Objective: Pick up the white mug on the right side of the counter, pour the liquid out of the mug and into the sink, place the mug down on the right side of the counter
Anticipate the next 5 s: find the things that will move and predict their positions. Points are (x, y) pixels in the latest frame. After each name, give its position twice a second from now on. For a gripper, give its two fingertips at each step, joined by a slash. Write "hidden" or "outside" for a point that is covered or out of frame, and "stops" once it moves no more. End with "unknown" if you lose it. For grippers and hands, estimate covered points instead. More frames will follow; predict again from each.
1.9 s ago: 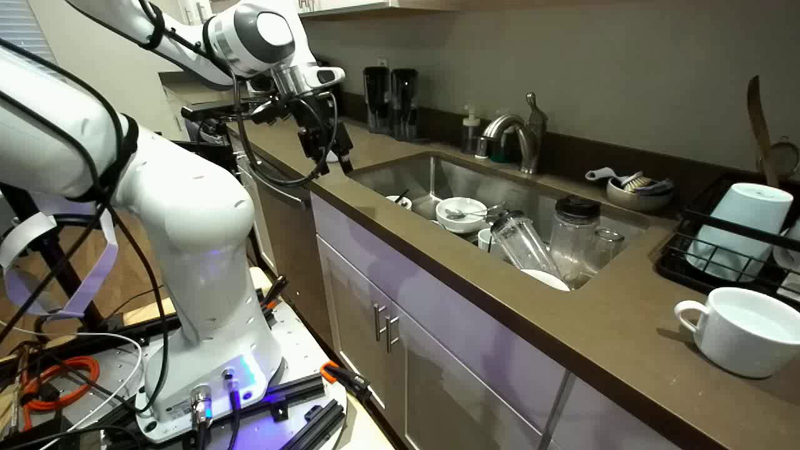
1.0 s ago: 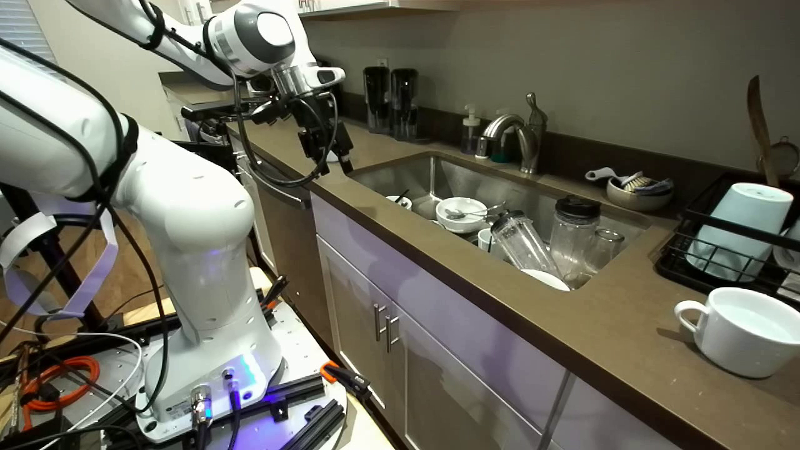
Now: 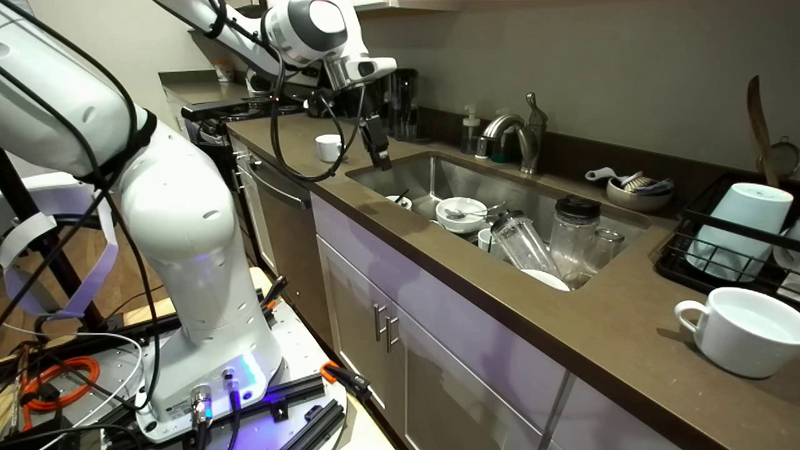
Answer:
gripper: (387, 169)/(380, 167) (406, 171)/(407, 165) (439, 170)/(446, 161) (486, 177)/(497, 165) (510, 180)/(525, 166) (525, 191)/(544, 176) (526, 195)/(547, 179) (523, 205)/(543, 189) (525, 228)/(547, 214) (544, 252)/(568, 233) (563, 270)/(581, 248)

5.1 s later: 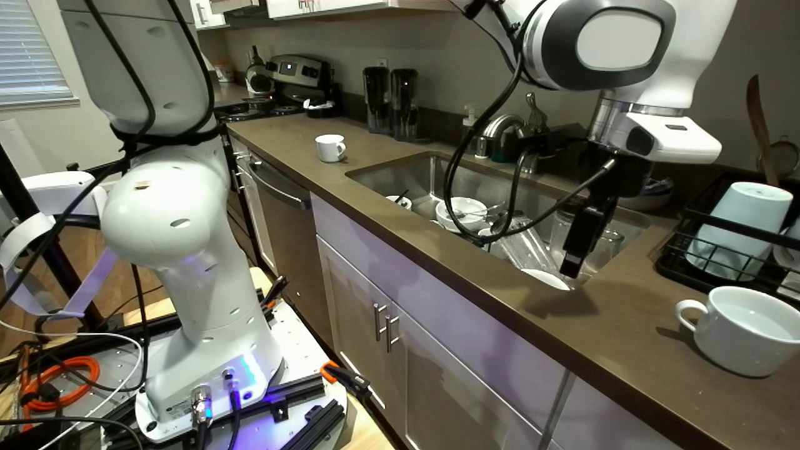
gripper: (568, 275)/(585, 252) (609, 290)/(624, 266) (624, 295)/(638, 271) (622, 294)/(636, 270) (621, 297)/(634, 273) (625, 313)/(640, 285) (620, 323)/(632, 291) (619, 328)/(625, 294) (632, 329)/(632, 293) (652, 337)/(648, 302) (671, 347)/(665, 311)

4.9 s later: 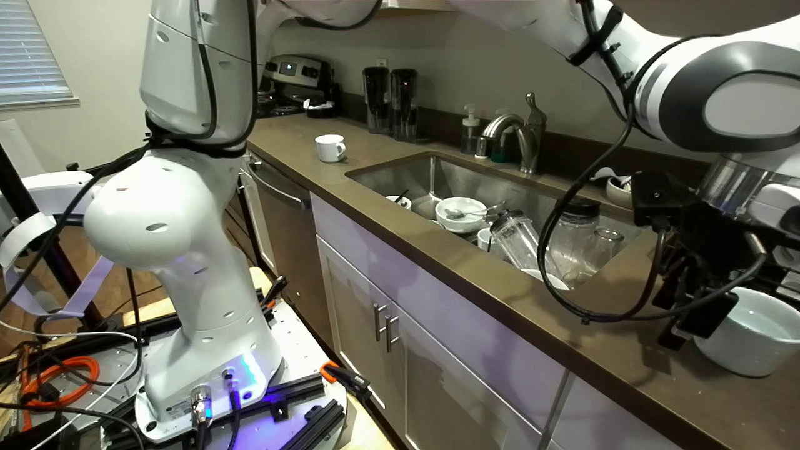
large white mug: (746, 331) (746, 331) (746, 331) (749, 334) (751, 336) (755, 339) (755, 339) (758, 341) (765, 335) (759, 319) (750, 312)
gripper: (666, 345)/(661, 310) (680, 344)/(674, 315) (691, 342)/(683, 312) (692, 342)/(686, 316) (692, 342)/(686, 320) (689, 337)/(687, 327) (689, 335)/(687, 328) (691, 337)/(689, 329) (698, 333)/(696, 326) (692, 318)/(690, 310) (679, 310)/(676, 303)

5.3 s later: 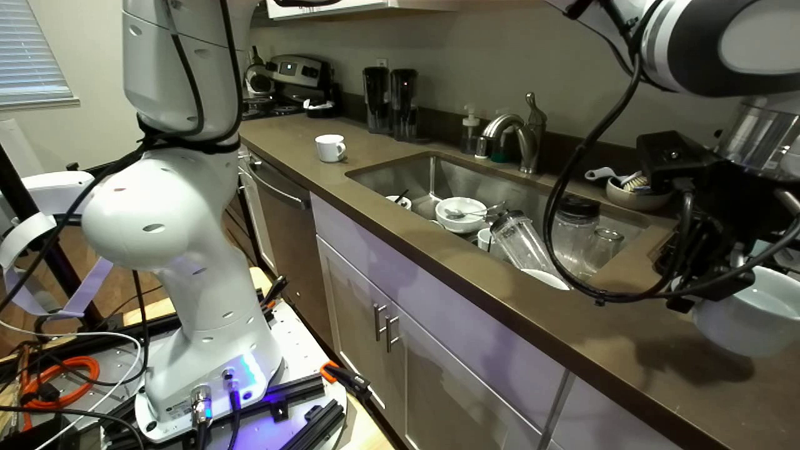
large white mug: (745, 310) (737, 314) (702, 290) (665, 265) (626, 245) (591, 231) (569, 225) (566, 224) (559, 226) (543, 222) (520, 215)
gripper: (677, 310)/(674, 303) (669, 313)/(667, 305) (623, 303)/(620, 297) (604, 276)/(599, 270) (591, 257)/(585, 251) (560, 247)/(554, 242) (544, 242)/(536, 237) (543, 242)/(536, 238) (534, 249)/(527, 244) (525, 244)/(517, 241) (518, 239)/(510, 238)

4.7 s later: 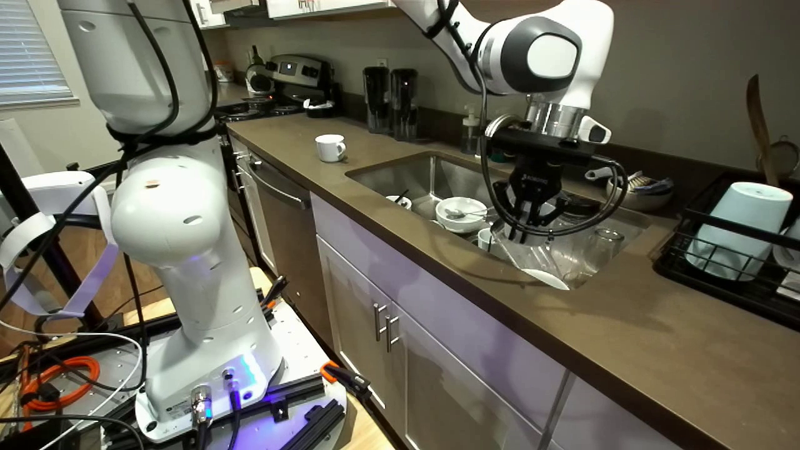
large white mug: (531, 217) (509, 212) (492, 211) (491, 213) (490, 216) (495, 212) (501, 199) (505, 186) (508, 175) (514, 166) (518, 161)
gripper: (522, 243)/(514, 240) (514, 232)/(505, 231) (503, 223)/(494, 225) (503, 227)/(495, 228) (503, 227)/(494, 229) (510, 223)/(502, 224) (524, 198)/(518, 201) (532, 173)/(526, 175) (533, 151)/(529, 154) (536, 137)/(533, 140) (539, 128)/(536, 130)

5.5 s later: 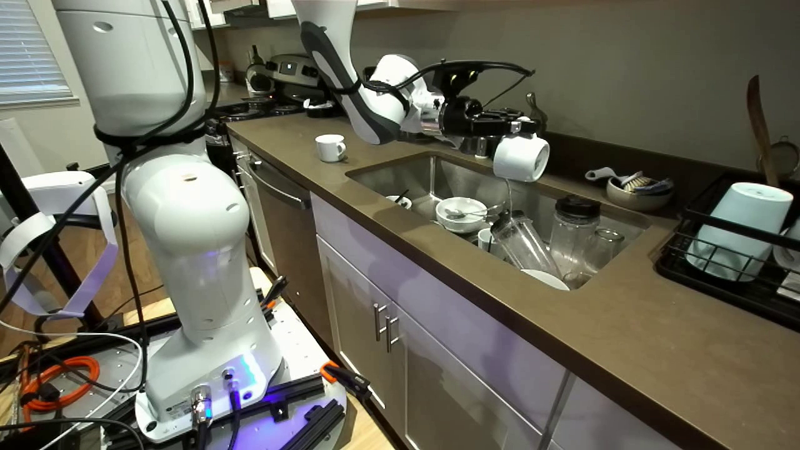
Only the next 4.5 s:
large white mug: (521, 156) (520, 159) (519, 161) (515, 168) (506, 182) (520, 191) (540, 203) (555, 213) (570, 220) (576, 222)
gripper: (541, 123)/(537, 125) (540, 126)/(537, 128) (540, 126)/(537, 128) (537, 135)/(534, 137) (530, 157)/(526, 160) (547, 174)/(542, 177) (572, 201)/(565, 205) (585, 213)/(576, 217) (600, 227)/(591, 231) (609, 231)/(599, 235)

